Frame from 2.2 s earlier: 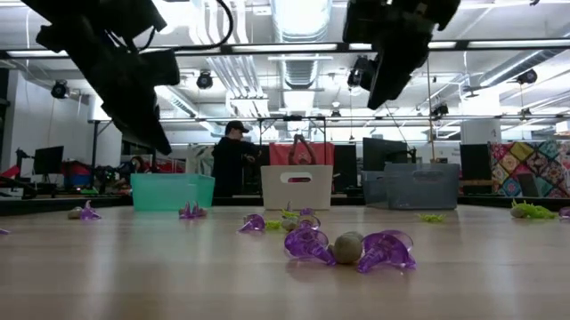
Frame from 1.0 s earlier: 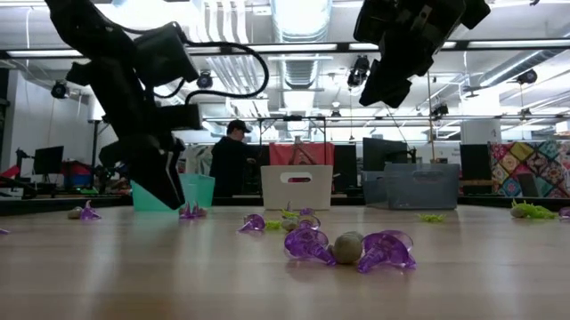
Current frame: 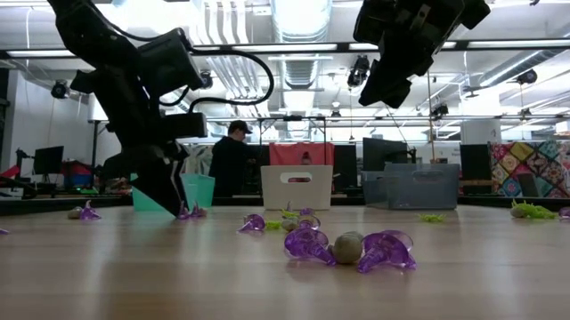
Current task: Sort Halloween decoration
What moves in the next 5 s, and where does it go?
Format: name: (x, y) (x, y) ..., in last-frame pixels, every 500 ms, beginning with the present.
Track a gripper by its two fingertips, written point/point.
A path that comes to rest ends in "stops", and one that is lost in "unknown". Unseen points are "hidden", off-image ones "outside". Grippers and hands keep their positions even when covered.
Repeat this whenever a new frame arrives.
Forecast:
robot's left gripper: (184, 213)/(182, 215) (184, 213)/(182, 215) (187, 195)/(184, 197) (171, 195)/(166, 198) (180, 199)/(172, 207) (178, 209)/(174, 214) (177, 211)/(175, 213) (173, 208)/(173, 208) (225, 124)/(225, 124) (279, 123)/(279, 123) (291, 160)/(291, 160)
robot's right gripper: (364, 96)/(363, 101) (364, 96)/(363, 101) (364, 96)/(363, 101) (365, 96)/(364, 100) (369, 93)/(367, 97) (368, 92)/(366, 97) (368, 92)/(366, 97) (368, 92)/(366, 97) (378, 98)/(377, 103) (408, 108)/(405, 112) (404, 102)/(401, 106)

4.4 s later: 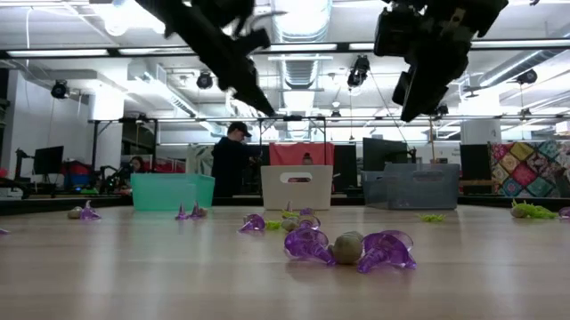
green toy spider: (431, 218) (431, 218) (431, 218) (431, 218) (431, 218) (431, 218) (431, 218) (430, 218) (430, 218) (423, 214) (408, 204)
robot's left gripper: (272, 115)/(272, 115) (289, 155)/(289, 155) (290, 167)/(292, 168) (285, 143)/(288, 143) (271, 92)/(271, 89) (268, 73)/(269, 68) (302, 83)/(304, 79) (304, 82)/(307, 77) stops
robot's right gripper: (408, 112)/(406, 116) (404, 101)/(401, 105) (403, 101)/(400, 105) (400, 100)/(399, 104) (408, 96)/(407, 101) (419, 128)/(421, 131) (438, 170)/(440, 172) (436, 187)/(430, 186) (435, 230)/(430, 225) (426, 210)/(425, 210) (420, 204)/(420, 204)

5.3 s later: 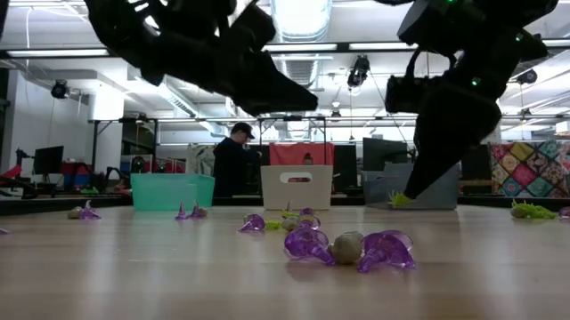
green toy spider: (400, 200) (370, 118) (354, 89) (353, 88) (352, 88) (352, 88) (352, 89) (353, 94) stops
robot's left gripper: (316, 106)/(315, 102) (335, 105)/(335, 101) (343, 89)/(343, 82) (343, 88)/(343, 83) (344, 85)/(344, 82) (346, 85)/(346, 82) (345, 85)/(346, 84) (344, 89)/(344, 89) (341, 97)/(341, 97) (343, 90)/(343, 90) (345, 85)/(345, 85)
robot's right gripper: (406, 192)/(406, 192) (376, 109)/(376, 109) (362, 86)/(362, 86) (362, 86)/(362, 86) (362, 86)/(362, 86) (362, 86)/(362, 86) (362, 86)/(362, 86) (362, 85)/(362, 86) (363, 80)/(362, 92) (361, 87)/(360, 95) (359, 91)/(359, 94)

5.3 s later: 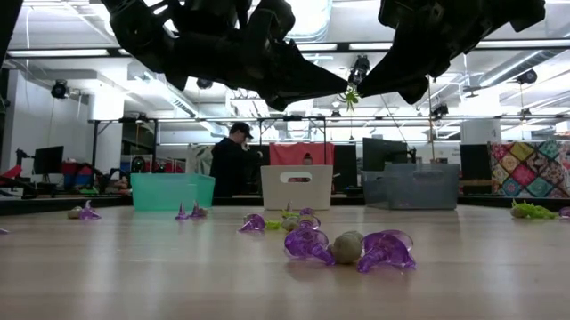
green toy spider: (350, 98) (361, 111) (372, 124) (373, 124) (373, 124) (372, 121) (362, 124) hidden hidden hidden hidden
robot's left gripper: (345, 85)/(345, 85) (343, 92)/(343, 92) (348, 117)/(348, 116) (361, 134)/(366, 128) (376, 135)/(379, 132) (378, 133)/(378, 133) (368, 141)/(368, 141) (277, 133)/(277, 133) (181, 150)/(181, 150) (172, 164)/(172, 164) (171, 163)/(176, 165)
robot's right gripper: (359, 92)/(359, 92) (370, 105)/(370, 105) (378, 113)/(378, 113) (378, 113)/(378, 113) (378, 113)/(378, 113) (375, 107)/(375, 109) (374, 93)/(374, 103) (372, 67)/(372, 78) (370, 82)/(371, 91) stops

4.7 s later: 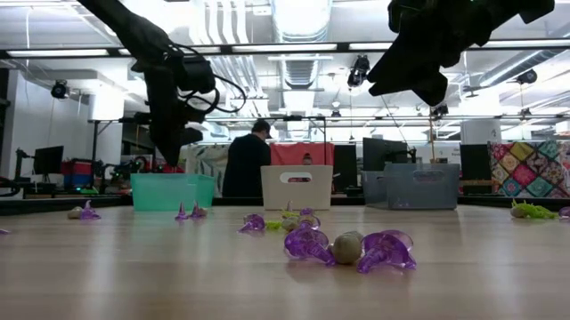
robot's left gripper: (172, 164)/(173, 164) (177, 158)/(181, 160) (209, 129)/(211, 130) (211, 121)/(209, 121) (194, 163)/(192, 164) (182, 188)/(179, 190) (183, 192)/(183, 194) (184, 196)/(184, 199) (182, 213)/(183, 216) (182, 215)/(182, 215) (174, 215)/(174, 215)

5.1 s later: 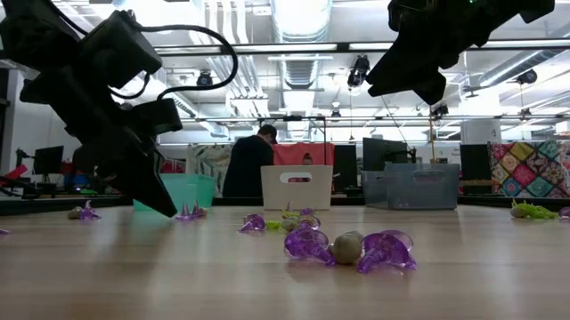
purple plastic ring: (185, 213) (185, 213) (185, 213) (187, 214) (208, 190) (268, 153) (336, 114) (371, 125) (387, 143) hidden hidden
robot's left gripper: (172, 213)/(172, 213) (181, 201)/(181, 201) (185, 209)/(184, 210) (187, 213)/(187, 214) (205, 193)/(204, 193) (275, 111)/(275, 111) (341, 97)/(341, 97) (373, 120)/(373, 120) (390, 144)/(390, 144) (387, 145)/(391, 145) (368, 97)/(373, 96)
robot's right gripper: (369, 83)/(370, 92) (369, 83)/(370, 92) (369, 83)/(370, 92) (369, 83)/(370, 92) (369, 82)/(370, 92) (389, 43)/(384, 56) (398, 4)/(391, 18) (401, 1)/(393, 15) (400, 1)/(392, 15) (400, 1)/(392, 15) (395, 5)/(390, 21)

